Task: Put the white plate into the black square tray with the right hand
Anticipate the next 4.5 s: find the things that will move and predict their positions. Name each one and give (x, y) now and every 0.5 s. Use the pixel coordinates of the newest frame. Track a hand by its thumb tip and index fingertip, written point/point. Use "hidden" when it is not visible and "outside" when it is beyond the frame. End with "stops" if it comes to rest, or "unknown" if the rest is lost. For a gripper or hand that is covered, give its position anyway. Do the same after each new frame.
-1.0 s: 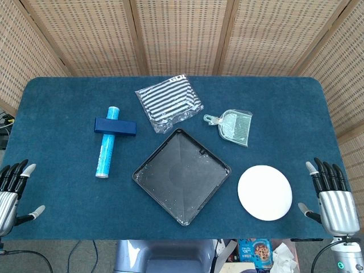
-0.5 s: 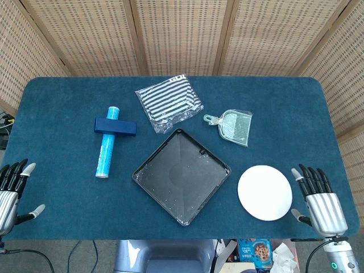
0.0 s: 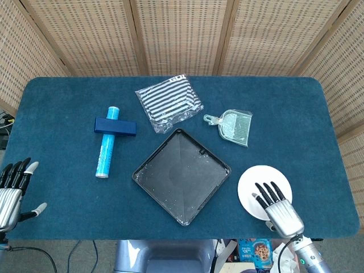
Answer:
white round plate: (264, 193) (264, 193) (266, 183) (270, 172) (275, 167) (261, 159) (203, 150) (157, 168) (160, 173) (172, 176)
left robot hand: (46, 204)/(38, 163) (47, 204)/(40, 163) (48, 205)/(42, 164) (49, 205)/(43, 164) (49, 205)/(42, 164) (48, 204)/(40, 163) (47, 201)/(40, 160) (51, 197)/(45, 156) (49, 197)/(43, 156) (51, 200)/(46, 159)
right robot hand: (267, 222)/(253, 194) (261, 222)/(249, 197) (264, 208)/(257, 191) (268, 193)/(264, 182) (277, 183)/(275, 173) (271, 168)/(270, 160) (213, 154)/(209, 143) (162, 164)/(156, 158) (166, 168)/(151, 155) (196, 177)/(183, 164)

